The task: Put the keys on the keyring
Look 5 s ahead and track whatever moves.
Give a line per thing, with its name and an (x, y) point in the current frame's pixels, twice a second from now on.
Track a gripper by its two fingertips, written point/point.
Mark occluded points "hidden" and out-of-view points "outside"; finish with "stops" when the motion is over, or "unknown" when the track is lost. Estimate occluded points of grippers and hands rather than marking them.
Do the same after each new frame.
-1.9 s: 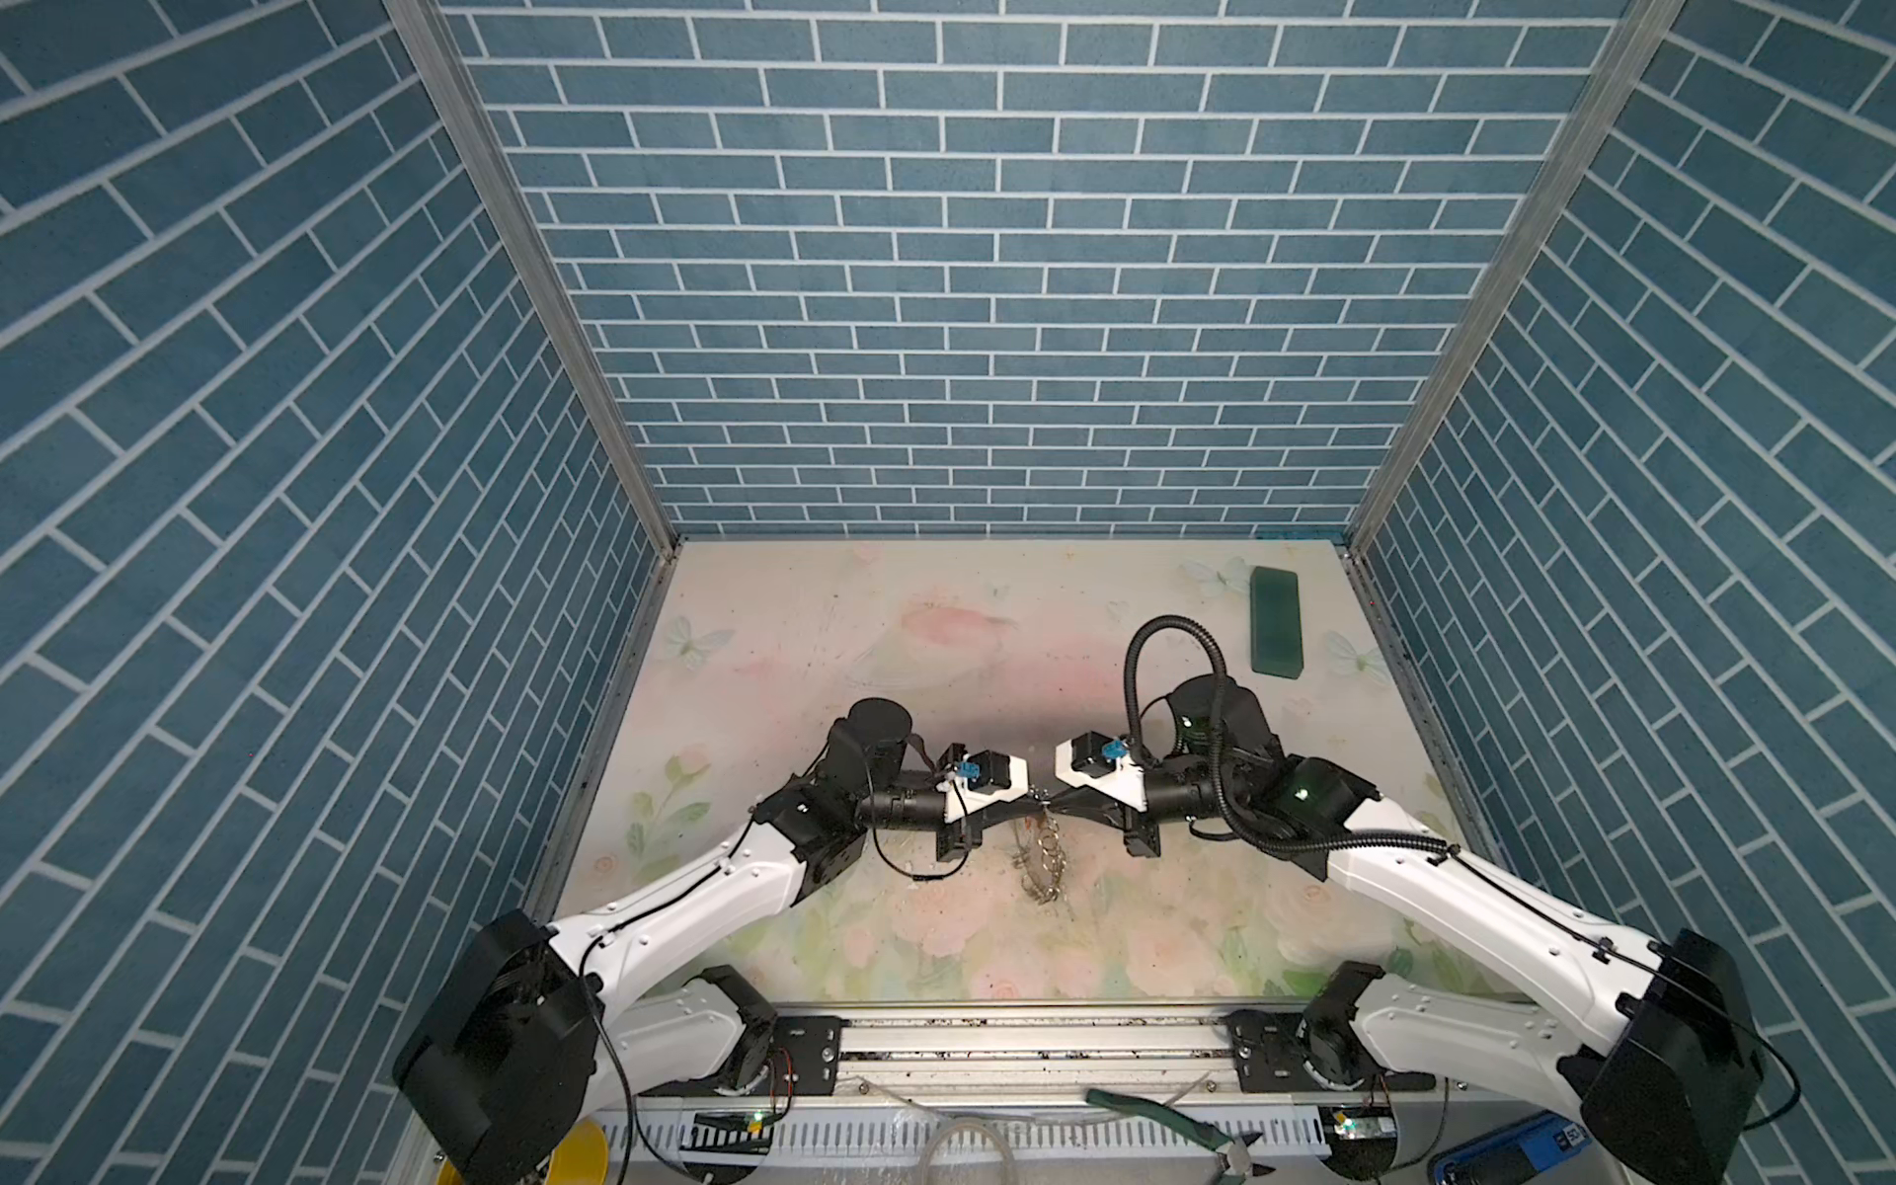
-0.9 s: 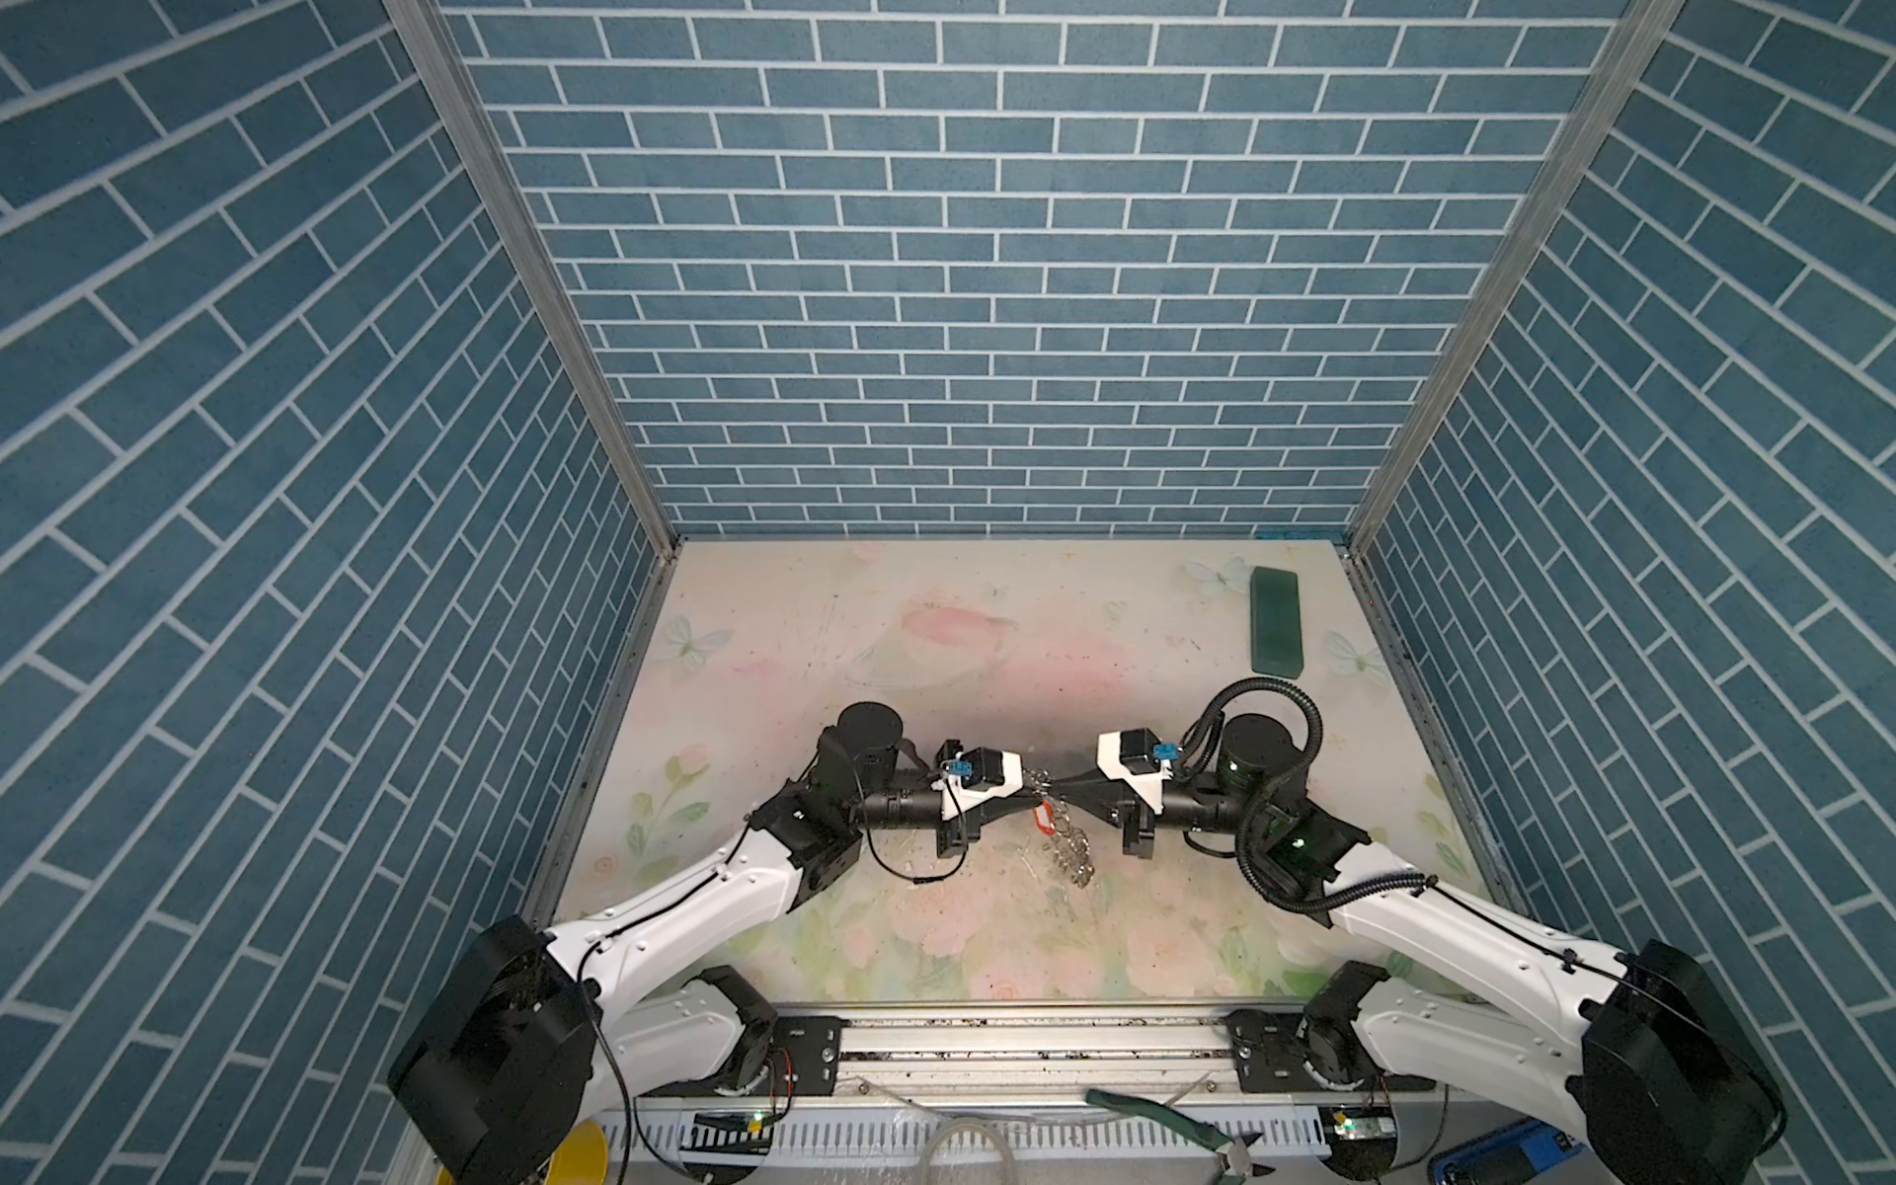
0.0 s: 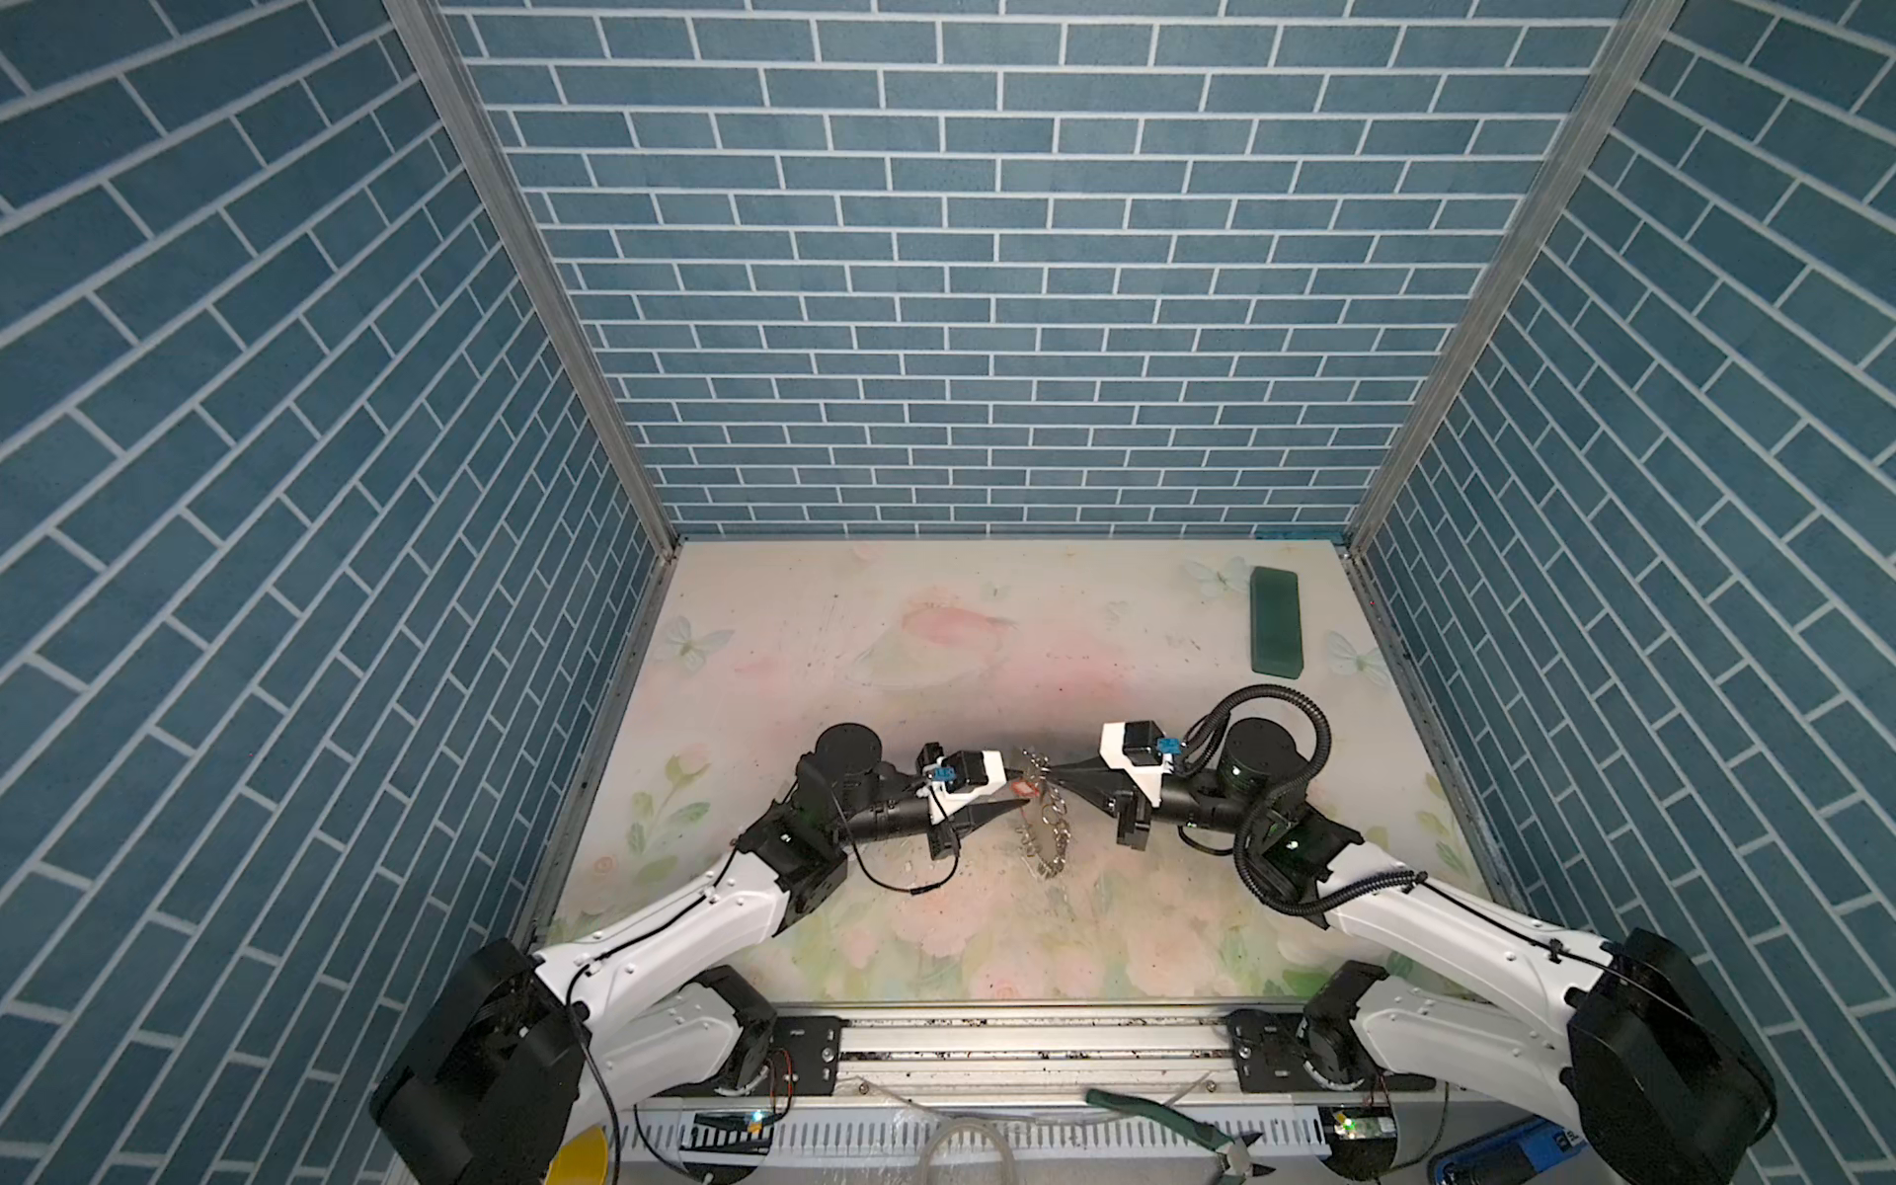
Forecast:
key with red tag: (1025, 788) (1021, 799) (1018, 810) (1015, 820) (1014, 829) (1016, 828) (1020, 822) (1024, 814) (1031, 799) (1035, 810) (1046, 818)
robot's left gripper: (1022, 775)/(1027, 799) (1029, 774)/(1032, 788) (1032, 787)/(1032, 788) (1032, 805)/(1032, 806) (1034, 812)/(1034, 813) (1033, 815)/(1033, 815) (1035, 802)/(1036, 809) (1034, 793)/(1036, 810) (1012, 763)/(1021, 790) (985, 743)/(1004, 773) (1003, 753)/(1020, 792)
robot's right gripper: (1048, 772)/(1048, 772) (1039, 786)/(1040, 785) (1039, 788)/(1039, 787) (1044, 797)/(1045, 783) (1039, 815)/(1039, 801) (1038, 817)/(1038, 815) (1046, 799)/(1046, 798) (1039, 783)/(1039, 782) (1045, 775)/(1045, 775) (1048, 792)/(1048, 791) (1069, 808)/(1069, 808)

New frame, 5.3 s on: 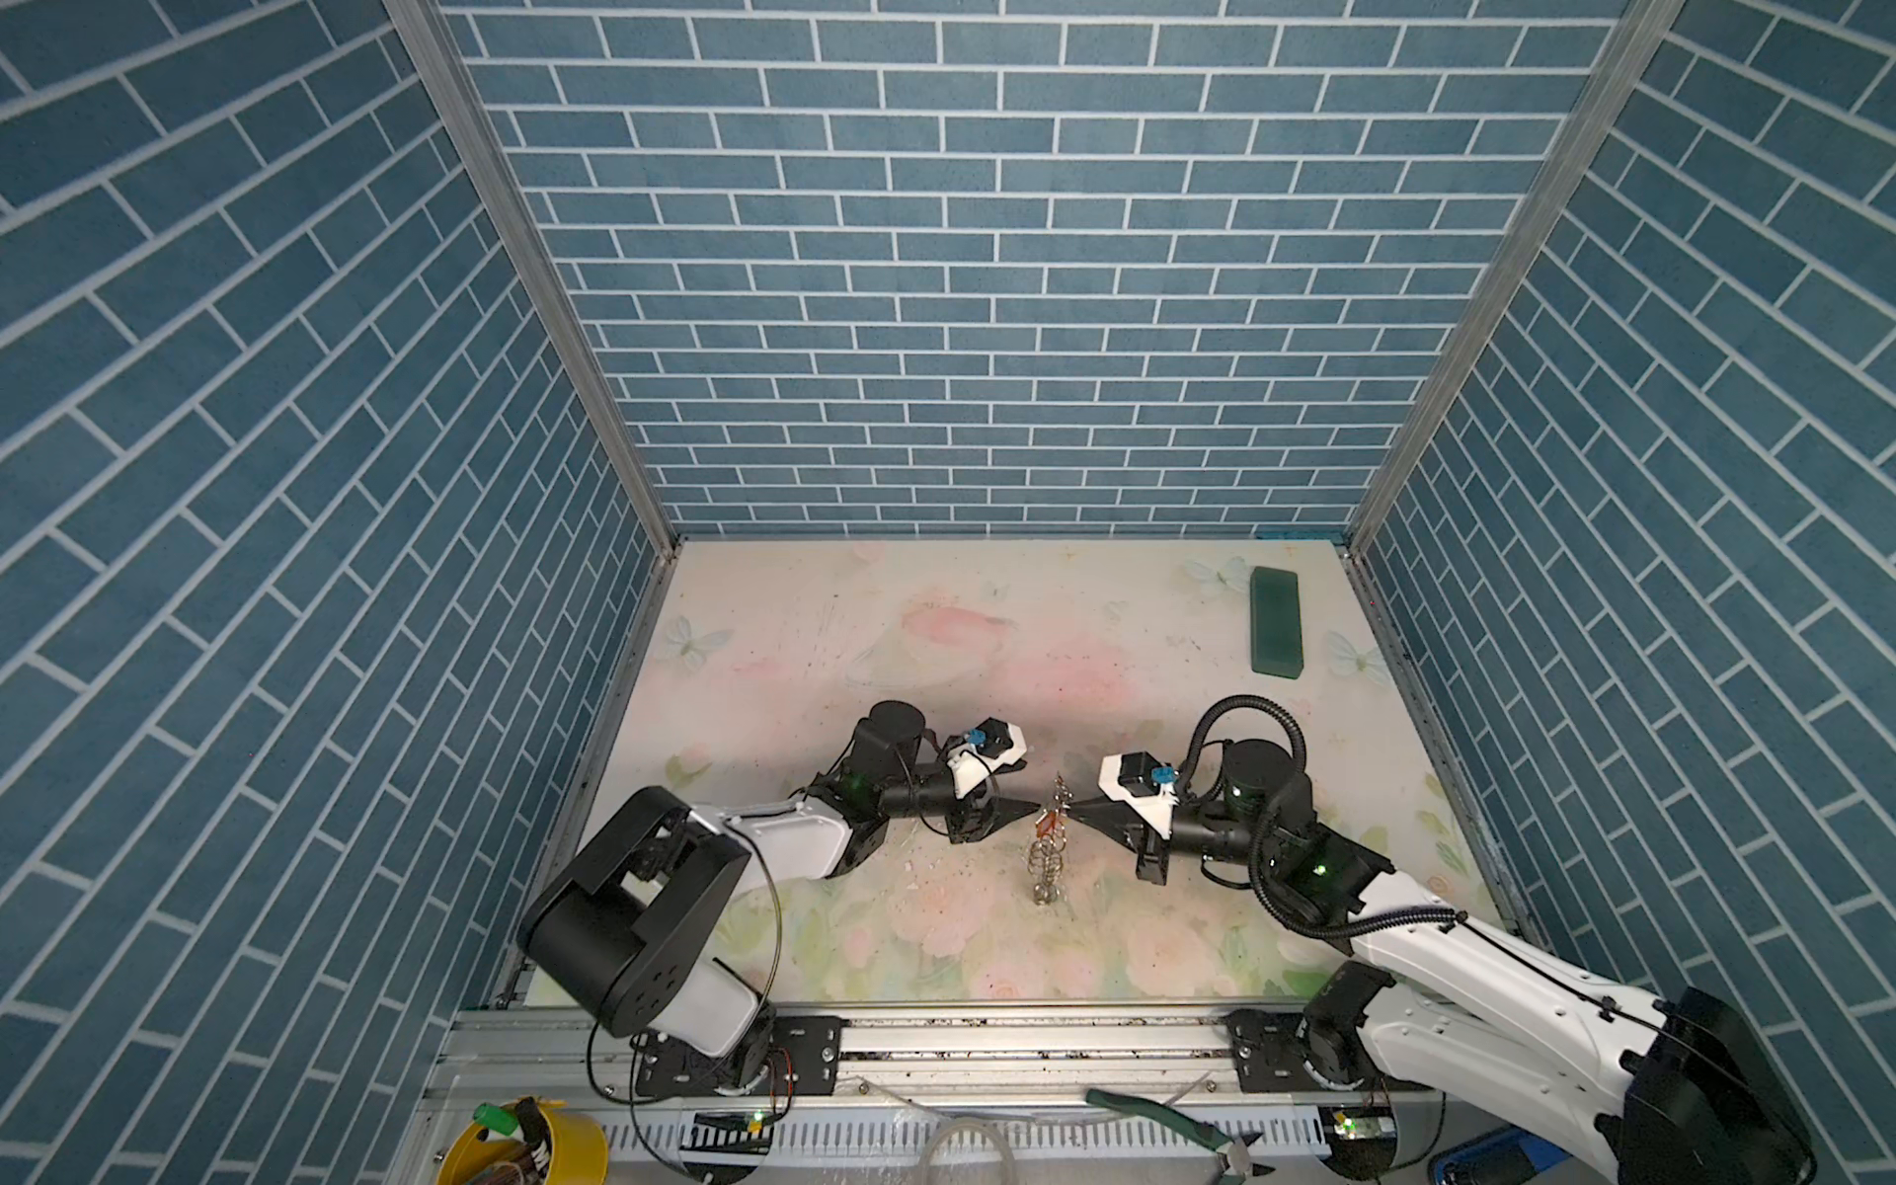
grey keyring holder with small rings: (1049, 844) (1047, 846) (1046, 847) (1034, 841) (1021, 829) (1003, 800) (998, 752) (975, 708) (1015, 702) (1031, 707) (1007, 715)
key with red tag: (1046, 824) (1044, 827) (1043, 829) (1040, 825) (1034, 816) (1021, 791) (1022, 761) (1052, 767) (1083, 743) (1100, 736) (1083, 738)
key with yellow tag: (1058, 827) (1058, 828) (1058, 829) (1054, 828) (1052, 827) hidden (1075, 758) (1055, 750) (1092, 724) (1107, 706) (1085, 694)
robot's left gripper: (1025, 766)/(1037, 806) (1043, 770)/(1052, 807) (1055, 772)/(1062, 802) (1067, 782)/(1070, 796) (1039, 770)/(1043, 782) (1010, 748)/(1016, 758) (992, 679)/(995, 687) (980, 655)/(978, 660) (992, 624)/(991, 632) (1043, 655)/(1043, 665) (980, 649)/(982, 672)
robot's right gripper: (1068, 812)/(1068, 811) (1067, 816)/(1067, 815) (1065, 816)/(1065, 816) (1066, 813)/(1066, 813) (1069, 805)/(1070, 804) (1067, 816)/(1071, 803) (1086, 788)/(1106, 760) (1183, 733)/(1225, 720) (1185, 735)/(1227, 723) (1204, 722)/(1249, 713) (1205, 726)/(1250, 717)

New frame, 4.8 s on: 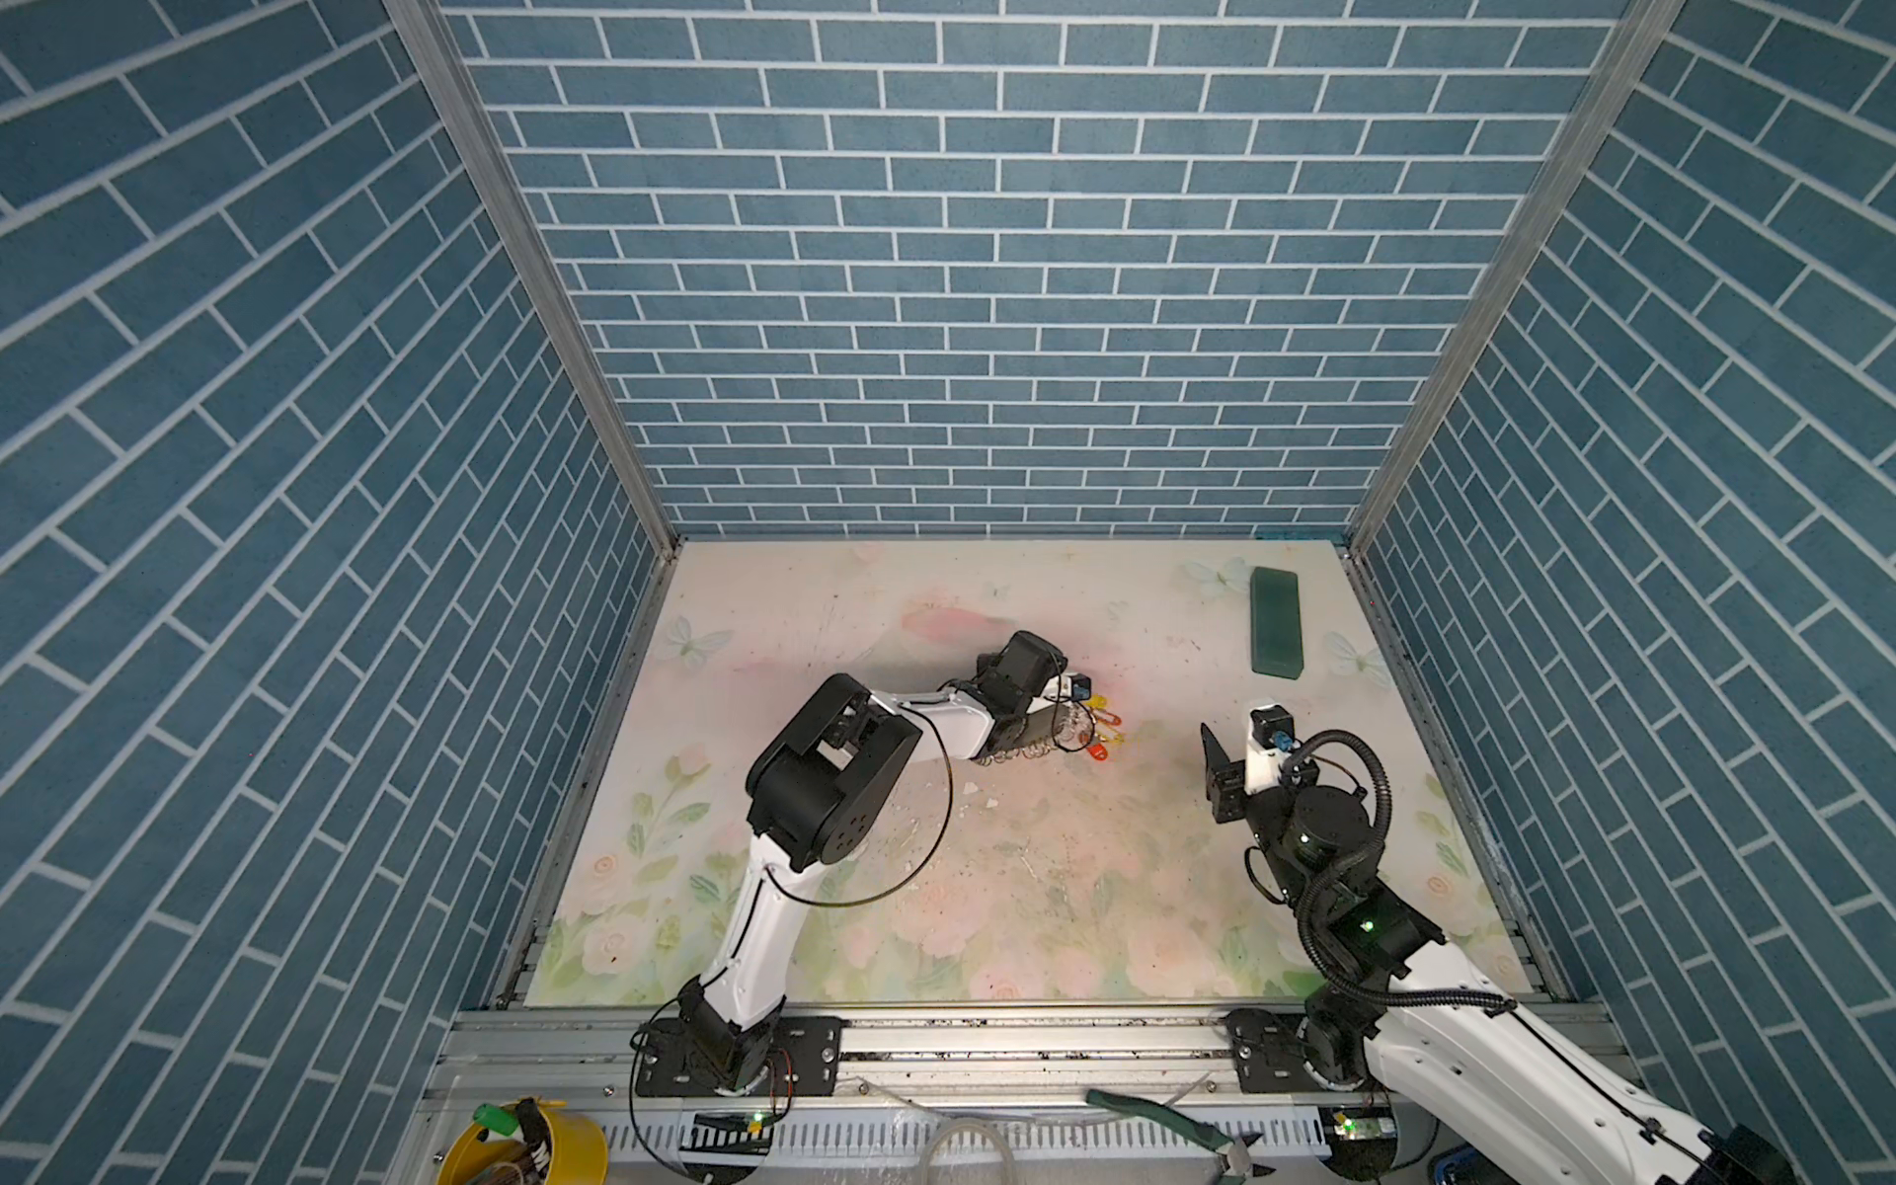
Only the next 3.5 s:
key with red tag: (1096, 747) (1063, 726) stops
key with yellow tag: (1096, 702) (1070, 681) stops
robot's left gripper: (1002, 663)/(1002, 677) (972, 632)/(980, 672) (913, 608)/(963, 662) (760, 675)/(831, 691) (740, 687)/(812, 698) (744, 695)/(817, 701) (734, 691)/(806, 690) (733, 690)/(806, 689)
robot's right gripper: (1206, 726)/(1251, 717) (1206, 731)/(1251, 722) (1206, 702)/(1266, 693) (1250, 686)/(1322, 684) (1276, 707)/(1343, 712) stops

